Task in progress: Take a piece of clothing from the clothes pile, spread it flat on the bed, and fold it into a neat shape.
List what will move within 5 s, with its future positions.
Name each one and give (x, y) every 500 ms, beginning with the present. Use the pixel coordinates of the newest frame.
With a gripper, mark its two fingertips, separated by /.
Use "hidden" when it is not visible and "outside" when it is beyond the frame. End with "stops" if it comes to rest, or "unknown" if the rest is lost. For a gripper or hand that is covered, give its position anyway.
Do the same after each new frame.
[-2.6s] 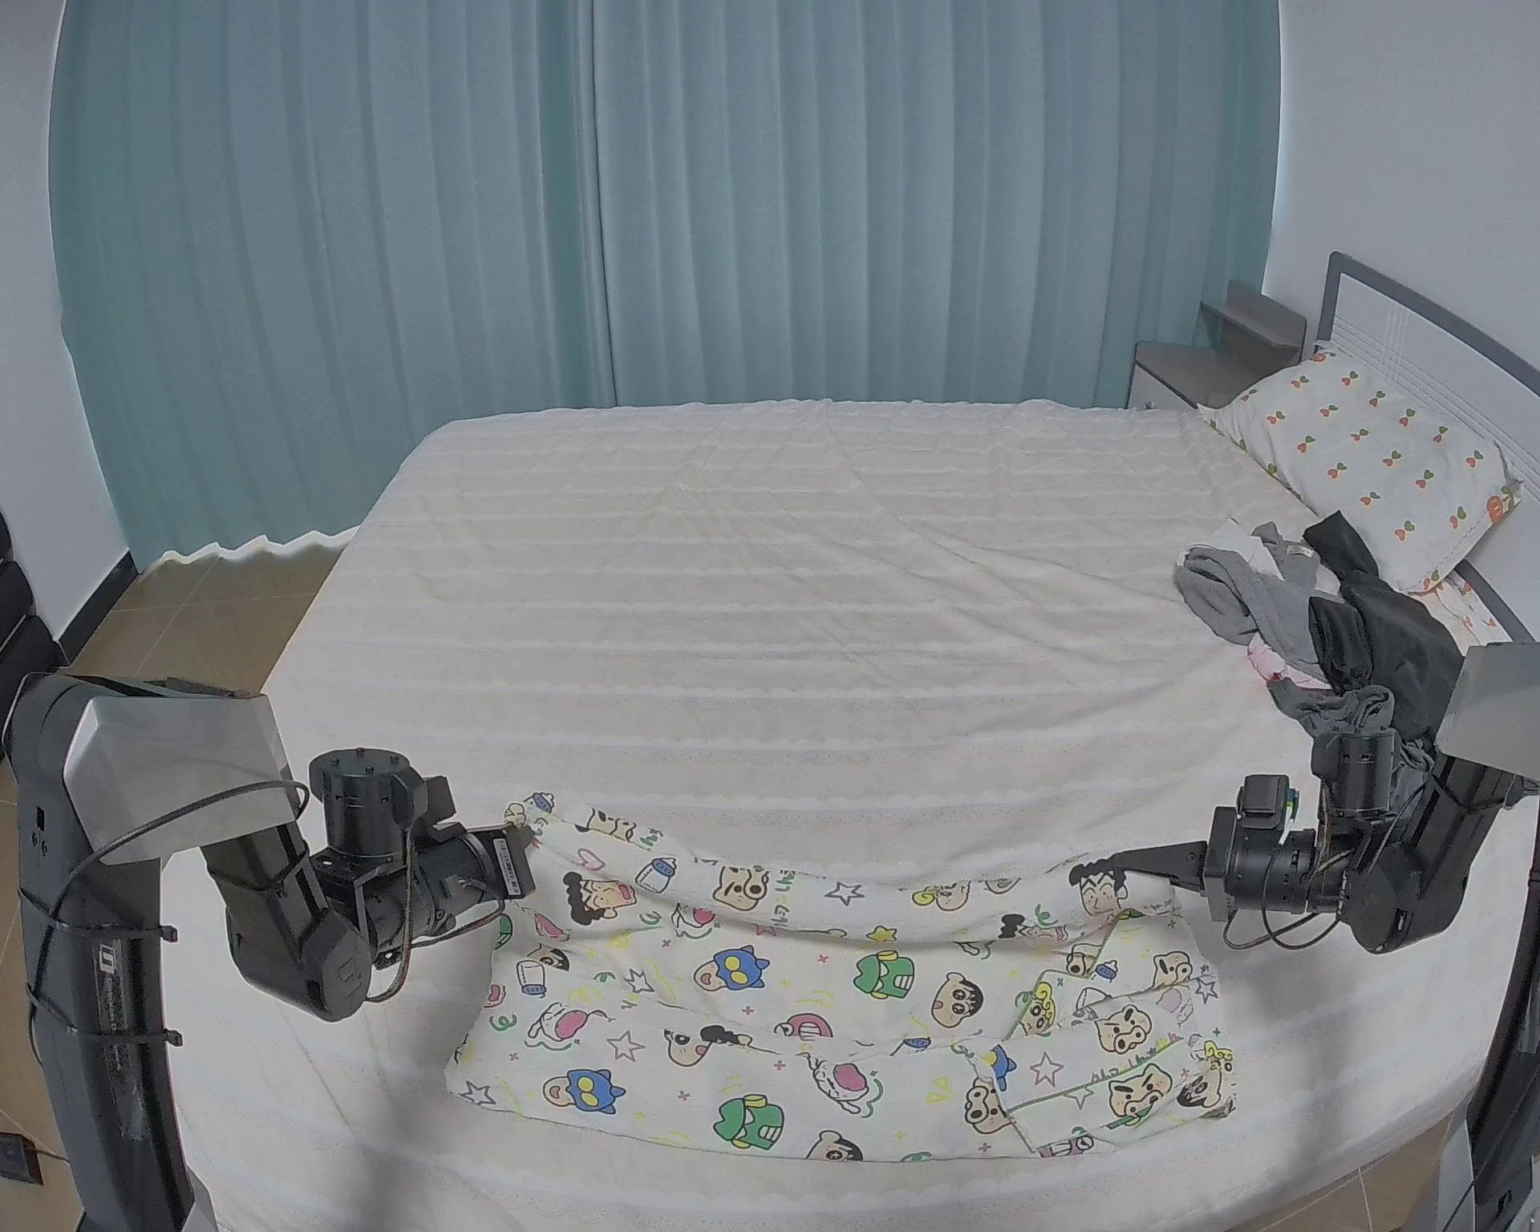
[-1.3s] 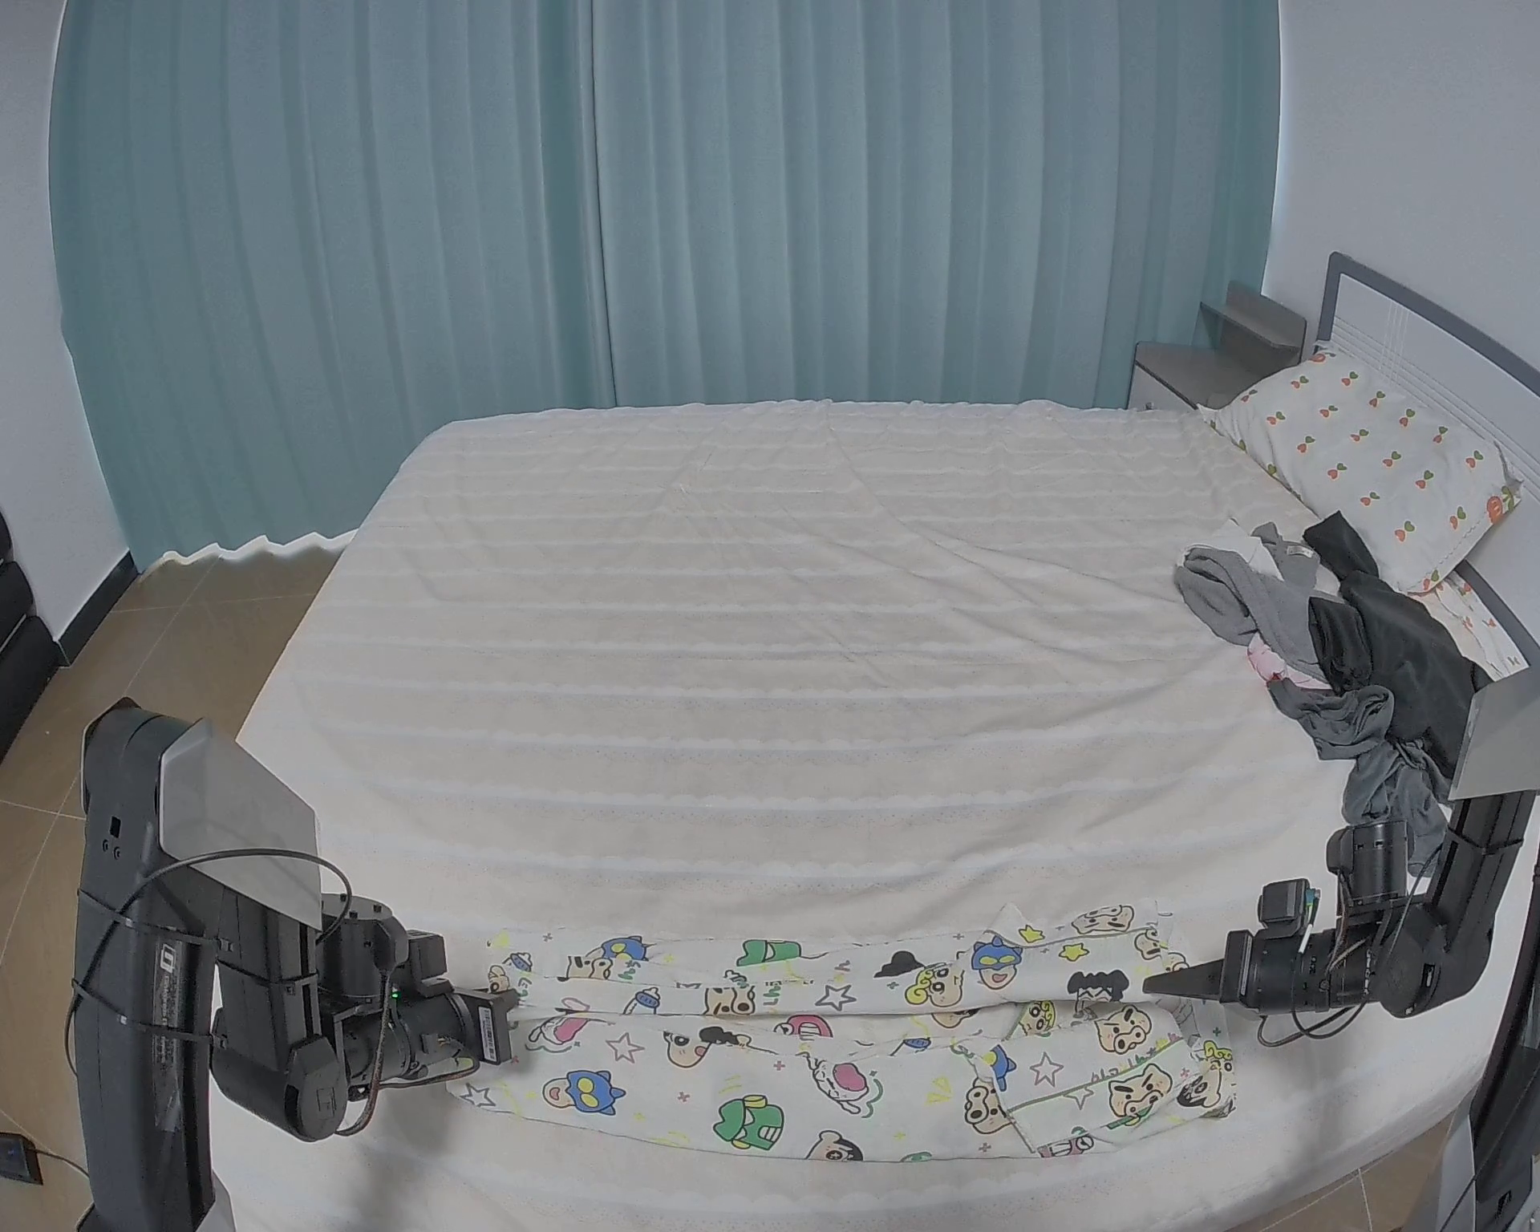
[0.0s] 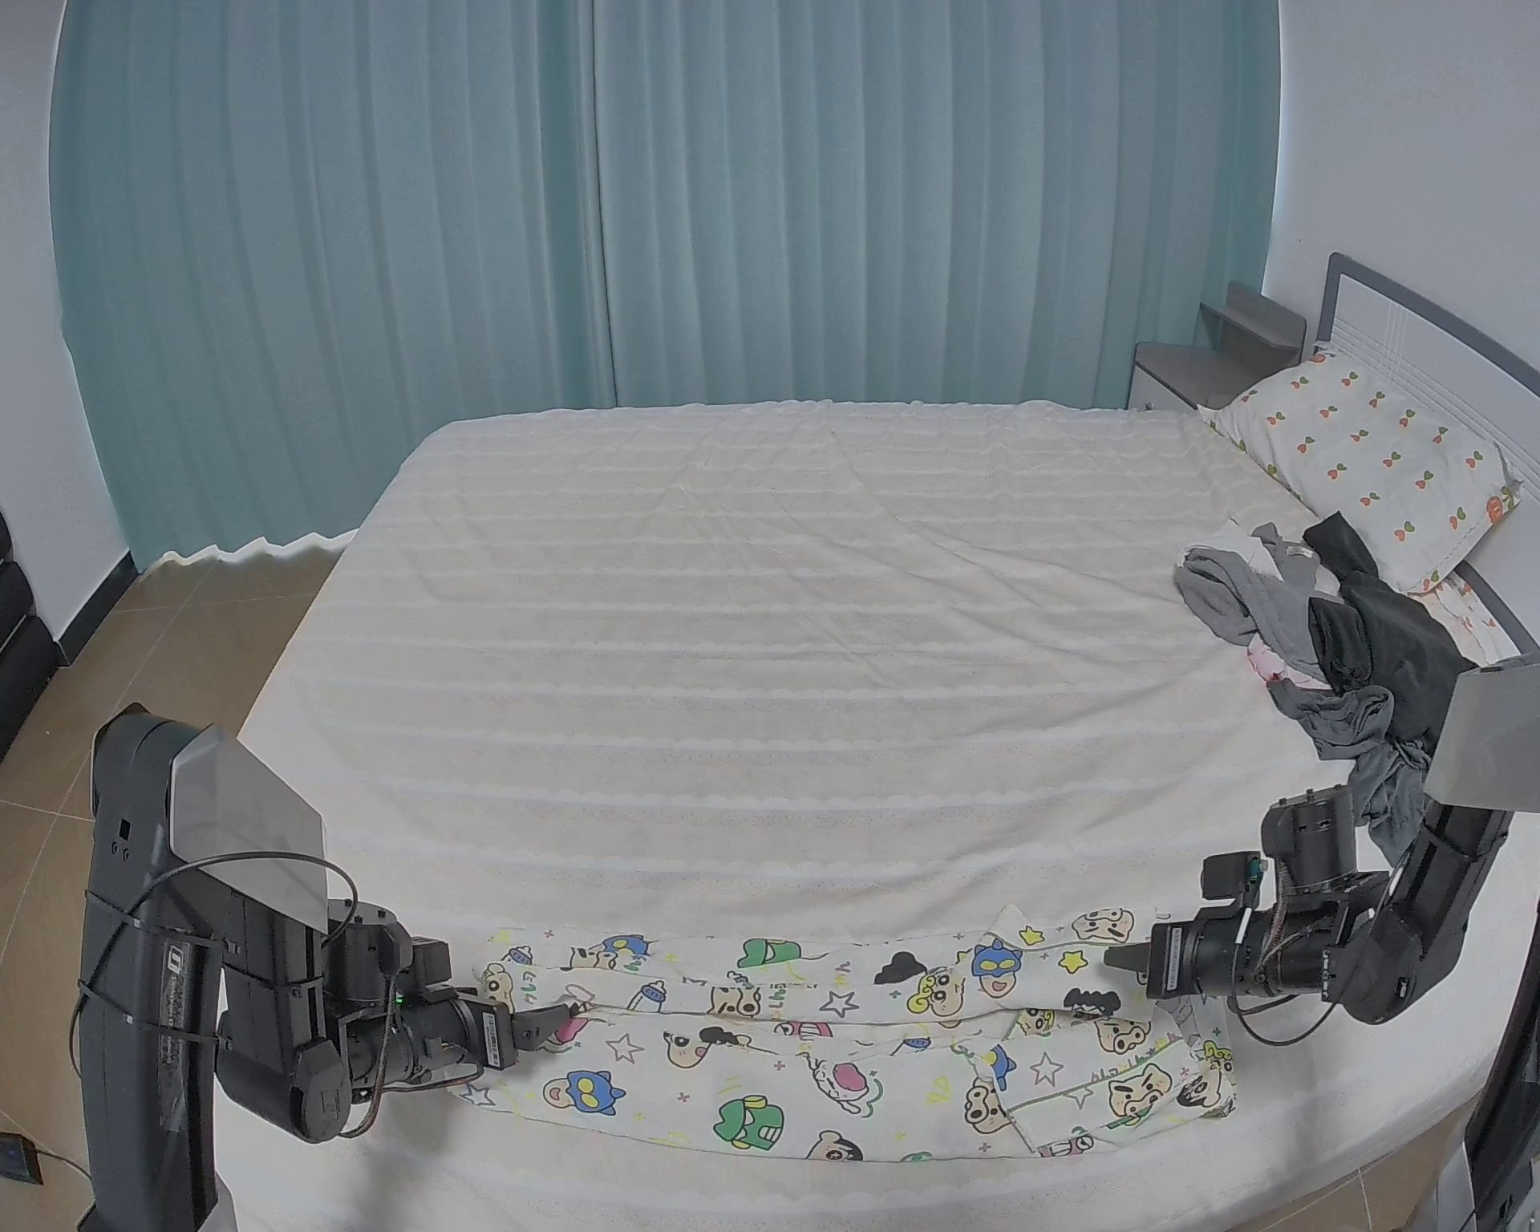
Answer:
white cartoon-print garment: (852, 1042) (852, 1042) (852, 1042) (852, 1042) (852, 1042) (847, 1038) (840, 1034) (833, 1027) (819, 1015) (823, 1021) (836, 1030)
robot's left gripper: (472, 993)/(563, 1009) (428, 934)/(517, 940) (425, 905)/(502, 879) (453, 950)/(528, 910) (468, 949)/(548, 922) (502, 946)/(506, 945) (510, 888)/(514, 887) (518, 819)/(522, 818) (523, 764)/(527, 763) (510, 813)/(514, 813) (493, 945)/(497, 946)
robot's right gripper: (1101, 958)/(1105, 958) (1112, 1010)/(1116, 1010) (1131, 1013)/(1134, 1012) (1128, 997)/(1132, 997) (1128, 1007)/(1132, 1007) (1128, 1008)/(1132, 1007) (1119, 997)/(1122, 997) (1107, 994)/(1110, 994) (1103, 1003)/(1106, 1003) stops

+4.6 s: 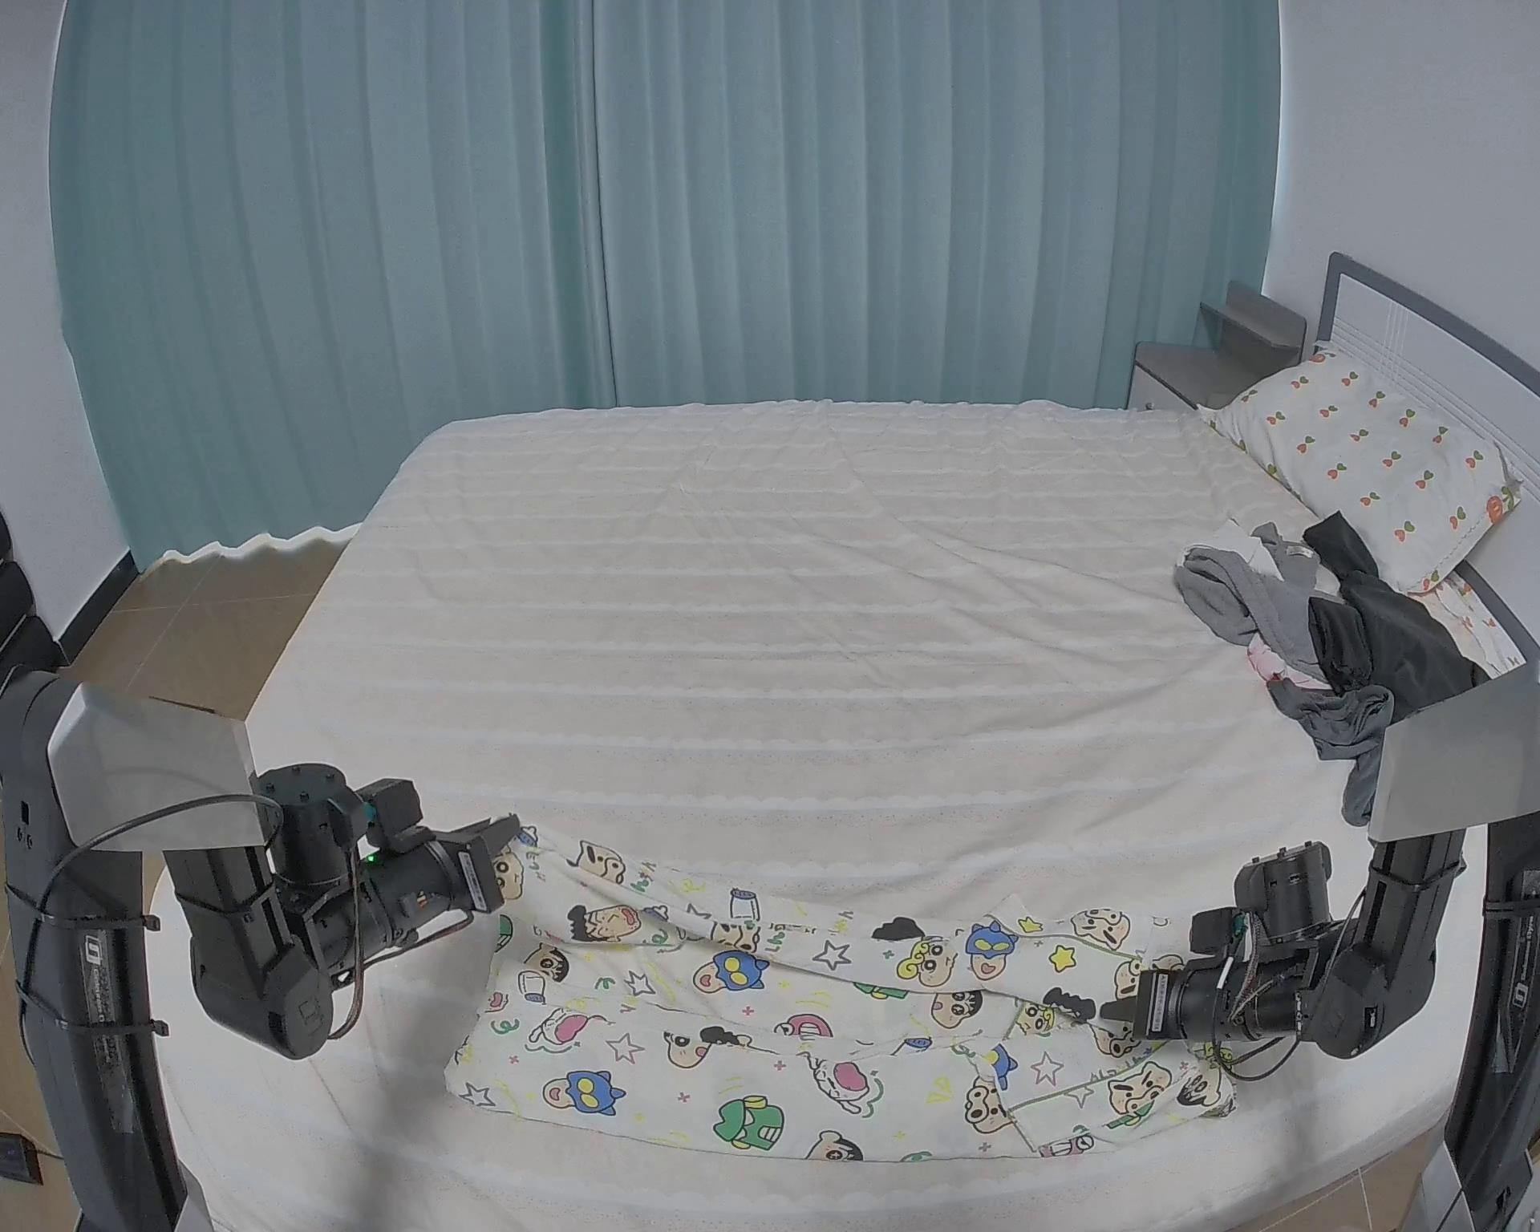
white cartoon-print garment: (825, 1023) (839, 1032) (849, 1040) stops
robot's left gripper: (506, 837)/(510, 838) (491, 960)/(495, 961) (489, 994)/(493, 995) (472, 975)/(519, 984) (437, 978)/(516, 969) (428, 982)/(497, 958) stops
robot's right gripper: (1104, 1008)/(1107, 1008) (1105, 1013)/(1108, 1013) (1107, 1014)/(1111, 1014) (1118, 992)/(1143, 994) (1082, 986)/(1157, 996) (1066, 989)/(1116, 994) (1099, 990)/(1102, 991) (1105, 980)/(1130, 985) (1076, 953)/(1142, 971) (1120, 971)/(1122, 971) (1147, 973)/(1150, 974)

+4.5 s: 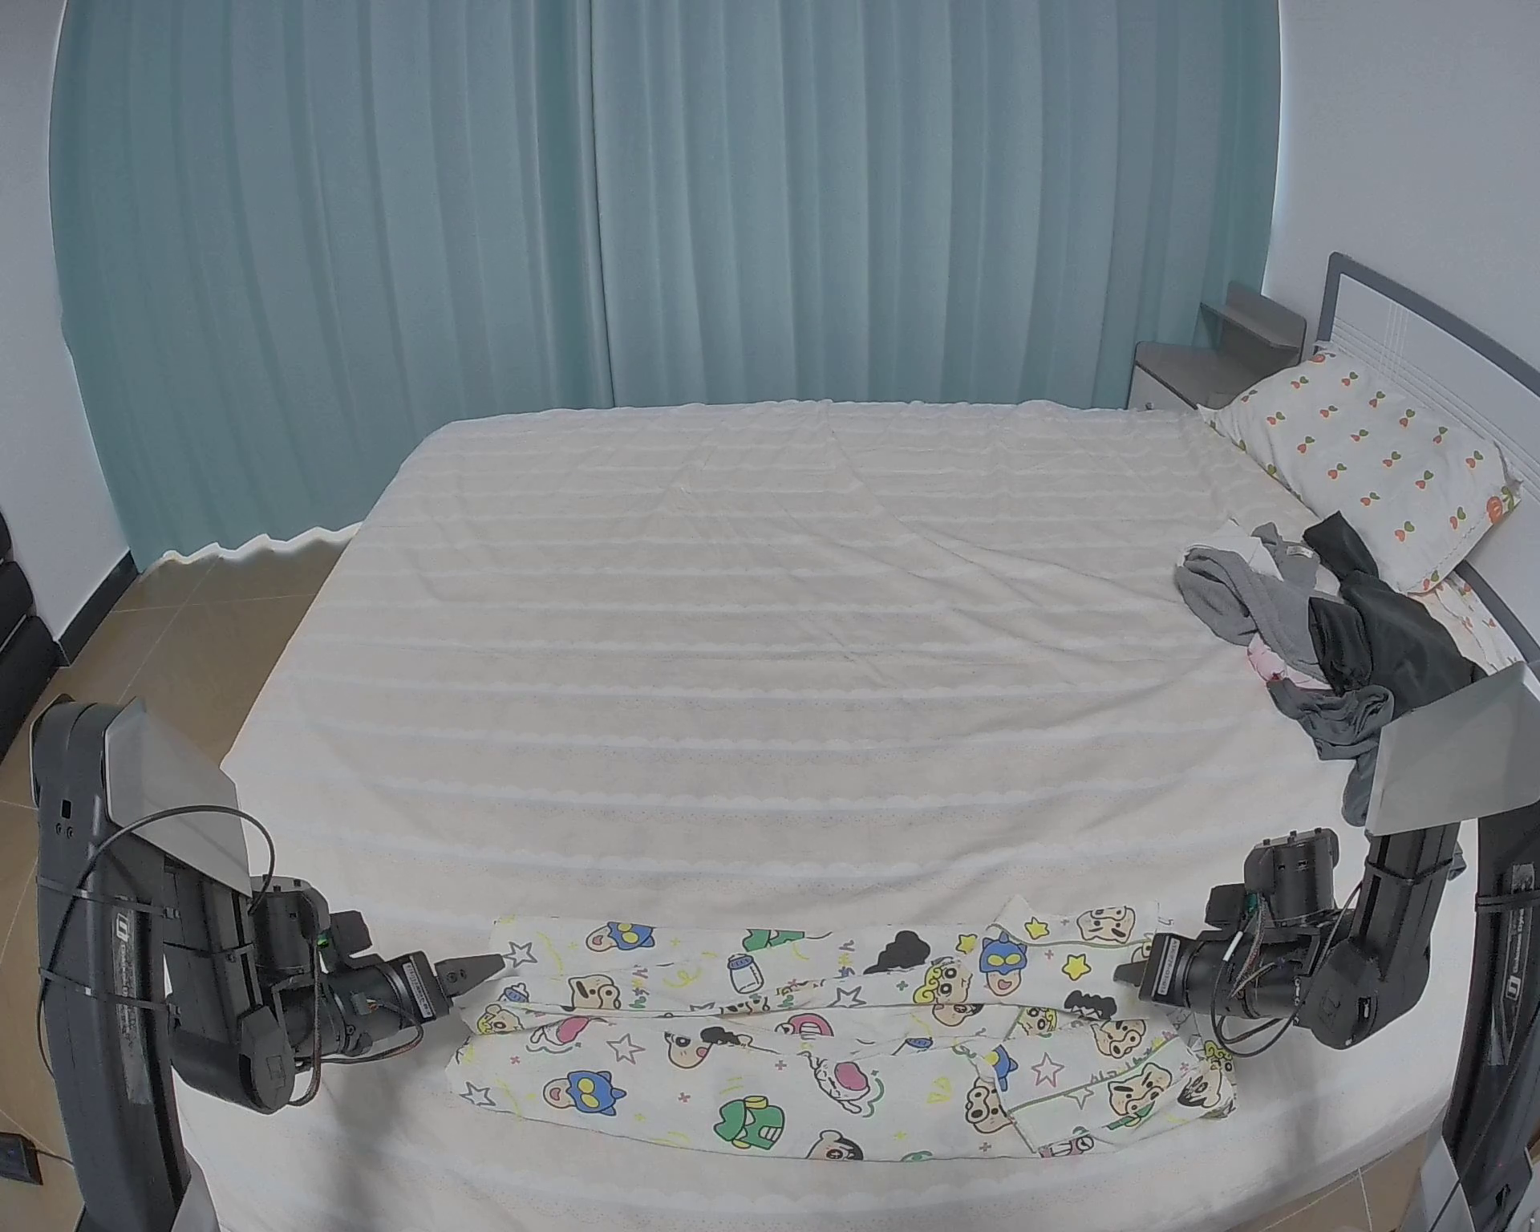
robot's left gripper: (427, 985)/(497, 962) (427, 985)/(497, 962) (427, 984)/(498, 962) (467, 946)/(536, 915) (485, 955)/(561, 938) (513, 944)/(517, 943) (509, 888)/(513, 887) (514, 859)/(519, 858) (456, 881)/(535, 855) (465, 945)/(553, 941) (475, 963)/(569, 966)
robot's right gripper: (1120, 971)/(1122, 971) (1147, 973)/(1150, 974) (1166, 1001)/(1169, 1001) (1130, 997)/(1202, 1000) (1129, 994)/(1201, 999) (1124, 1002)/(1196, 1006) (1119, 1008)/(1191, 1012) (1115, 1014)/(1188, 1016) (1115, 1009)/(1187, 1012) (1129, 1005)/(1200, 1013) (1123, 1015)/(1191, 1025)

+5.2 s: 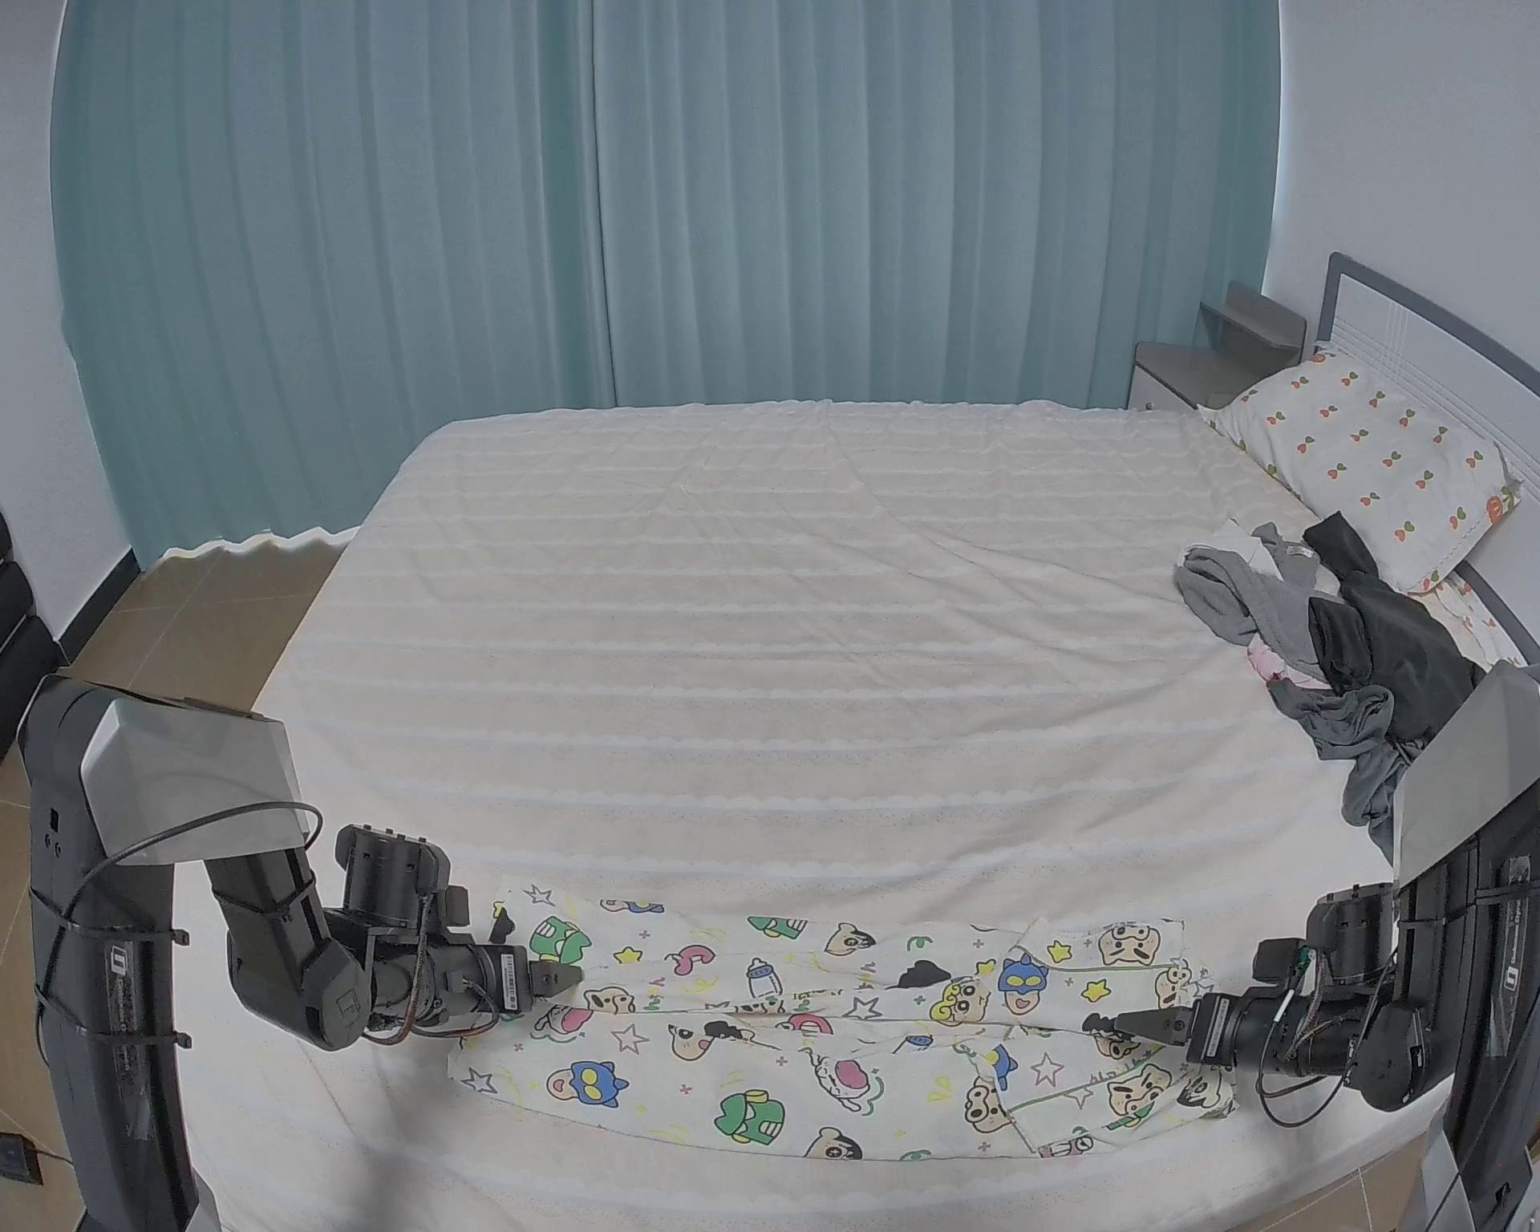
white cartoon-print garment: (845, 1030) (845, 1030) (843, 1029) (828, 1026) (780, 1017) (688, 1000) (589, 985) (599, 991) (646, 1000) (695, 1008) (700, 1011)
robot's left gripper: (479, 971)/(573, 975) (483, 977)/(579, 989) (527, 994)/(533, 995) (496, 961)/(503, 961) (441, 934)/(447, 934) (323, 876)/(328, 874) (236, 827)/(240, 825) (334, 813)/(340, 811) (594, 860)/(603, 859) (747, 914)/(757, 913) (722, 920)/(855, 911)

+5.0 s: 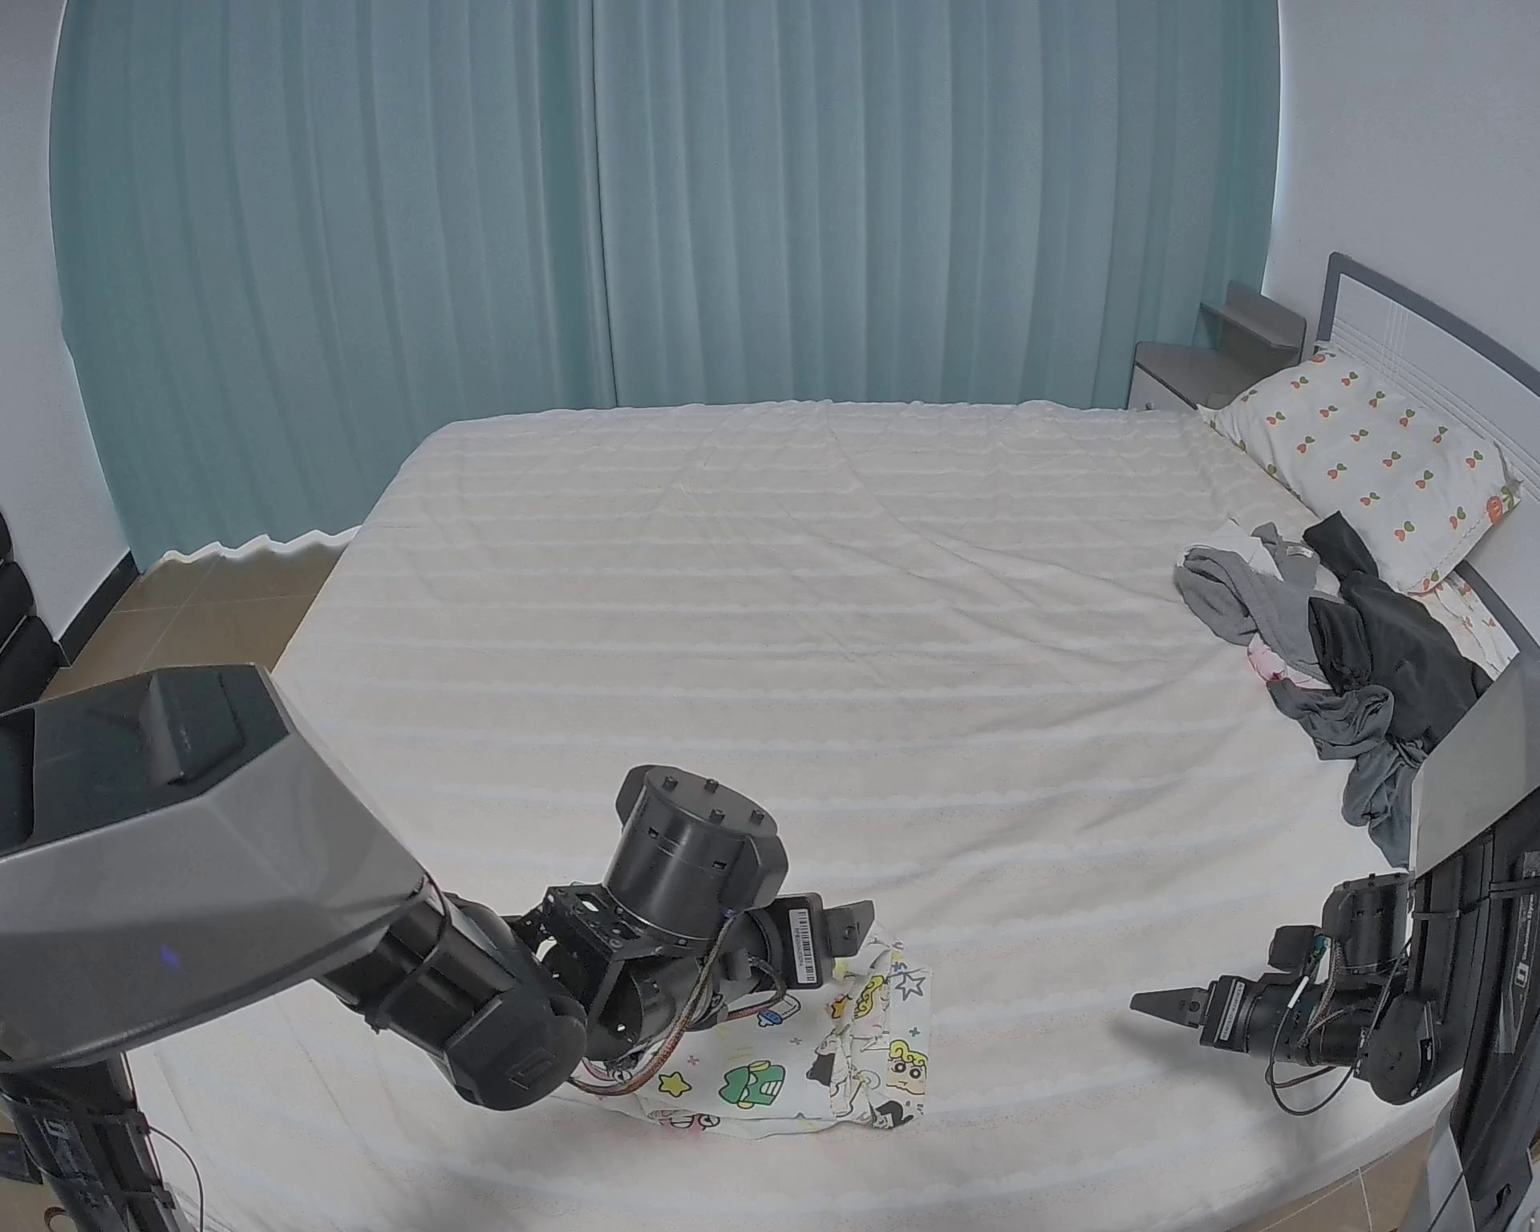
white cartoon-print garment: (700, 1011) (700, 1011) (700, 1011) (708, 1011) (747, 1015) (787, 1019) (818, 1023) stops
robot's left gripper: (722, 920)/(855, 911) (609, 912)/(740, 894) (547, 907)/(659, 871) (498, 915)/(582, 863) (496, 921)/(580, 870) (502, 937)/(587, 887) (504, 943)/(590, 894) (505, 949)/(590, 899) (511, 959)/(597, 911) stops
robot's right gripper: (1137, 1002)/(1202, 1020) (1135, 997)/(1200, 1016) (982, 933)/(1064, 947) (834, 923)/(936, 930) (800, 948)/(902, 957) (829, 949)/(932, 962) (857, 853)/(955, 878) (887, 939)/(988, 954) (876, 1053)/(980, 1048) (872, 1083)/(977, 1073) (888, 1099)/(956, 1091)

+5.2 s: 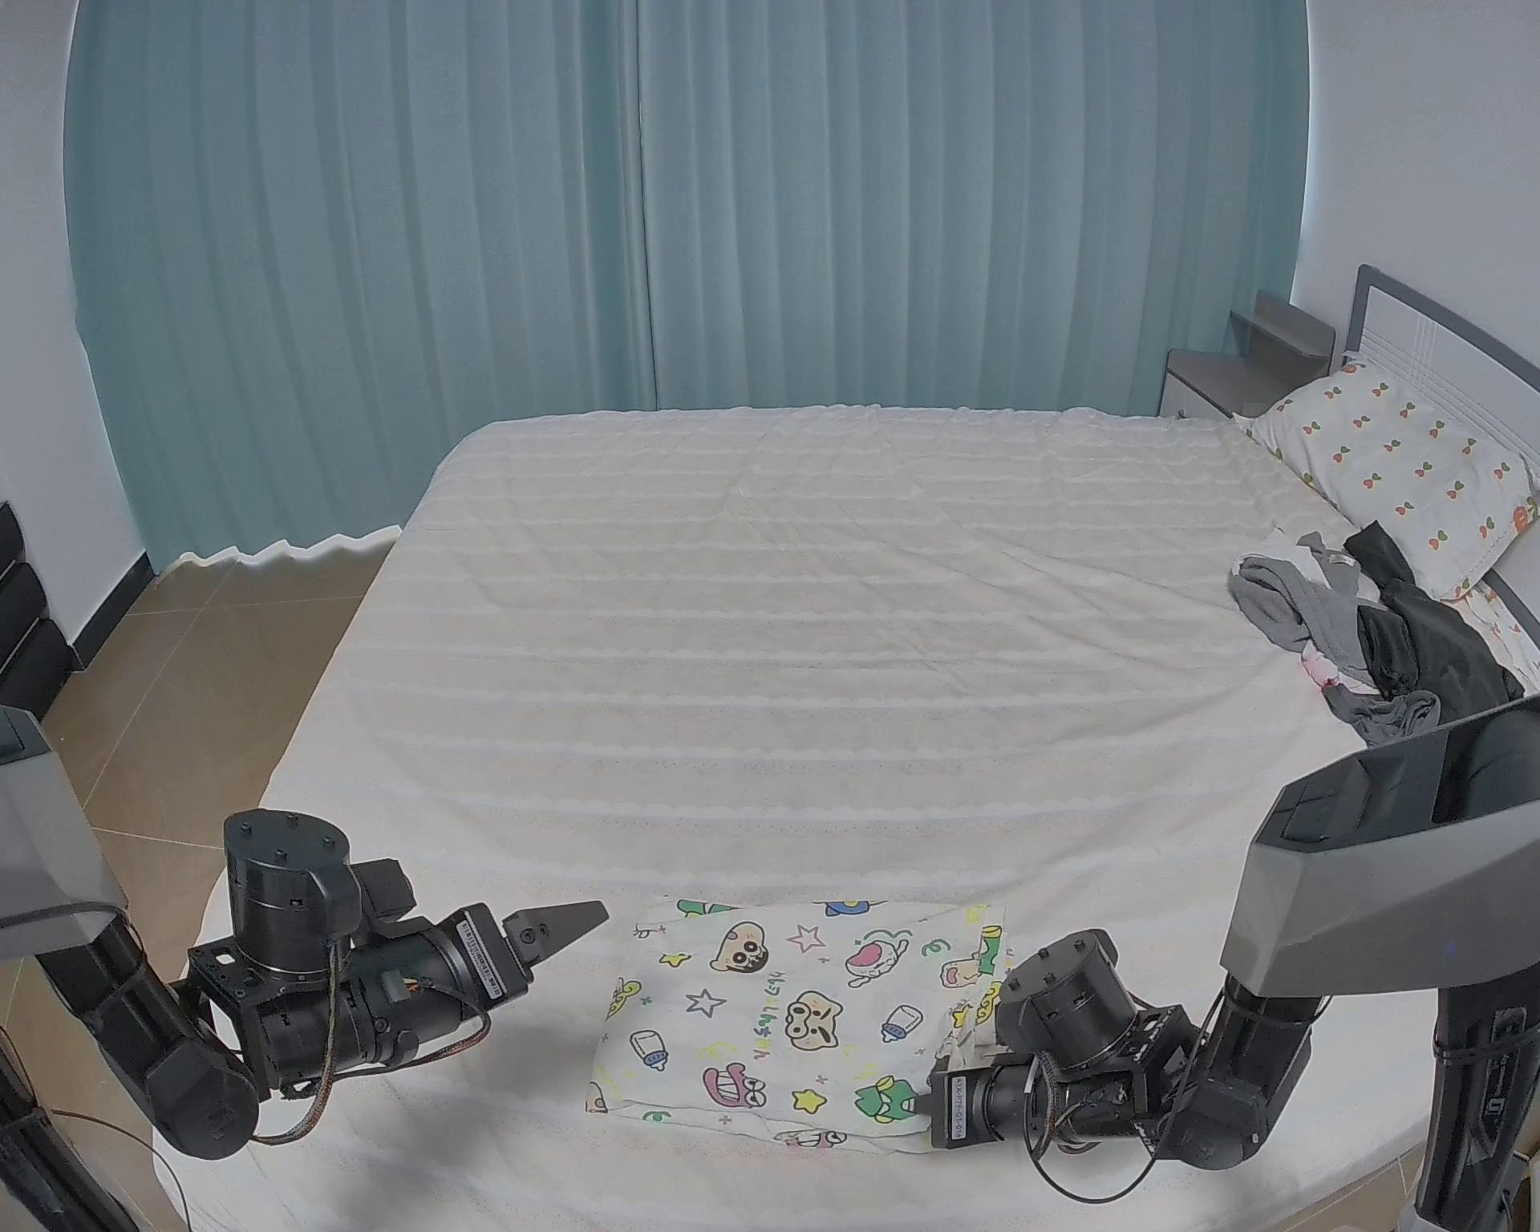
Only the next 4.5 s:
robot's left gripper: (512, 963)/(599, 915) (511, 967)/(598, 919) (514, 970)/(601, 924) (515, 972)/(603, 927) (517, 983)/(607, 940) (537, 999)/(640, 1007) (592, 998)/(690, 1016) (637, 1007)/(735, 1017) (698, 1016)/(705, 1017) (698, 998)/(705, 998)
robot's right gripper: (926, 1097)/(933, 1096) (966, 1115)/(971, 1115) (983, 1105)/(988, 1104) (1004, 1114)/(1009, 1113) (958, 1119)/(1060, 1109) (974, 1048)/(1074, 1051) (956, 1023)/(1054, 1026) (938, 1019)/(1035, 1021) (975, 1015)/(983, 1015) (984, 989)/(991, 990)

